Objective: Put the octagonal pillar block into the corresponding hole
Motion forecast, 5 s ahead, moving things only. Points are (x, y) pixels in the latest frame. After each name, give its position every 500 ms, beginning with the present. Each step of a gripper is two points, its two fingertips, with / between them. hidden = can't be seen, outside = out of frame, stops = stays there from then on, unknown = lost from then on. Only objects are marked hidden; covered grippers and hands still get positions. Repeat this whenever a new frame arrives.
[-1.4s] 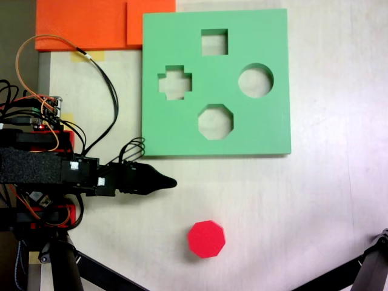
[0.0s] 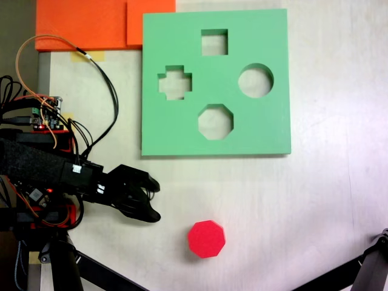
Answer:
red octagonal block: (207, 239) (207, 239) (207, 239) (207, 239) (207, 239) (207, 239) (207, 239) (198, 238) (190, 236) (200, 184) (199, 136)
gripper: (160, 206)/(141, 189) (138, 207)/(120, 188) (189, 229)/(136, 184) (219, 247)/(170, 199) (221, 260)/(177, 211) (219, 259)/(177, 212) (216, 253)/(182, 216) (204, 250)/(171, 212) (198, 251)/(163, 210) (213, 194)/(166, 165) (217, 152)/(166, 133)

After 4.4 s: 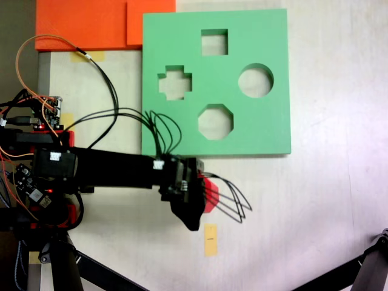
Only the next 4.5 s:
red octagonal block: (201, 194) (200, 146) (206, 129) (212, 125) (214, 119) stops
gripper: (211, 211)/(166, 177) (218, 151)/(165, 133) (225, 149)/(174, 129) (233, 140)/(184, 123) (235, 133)/(186, 117) (233, 133)/(185, 117) (240, 129)/(183, 111) (246, 118)/(178, 103) (234, 181)/(194, 169) (198, 194)/(172, 189)

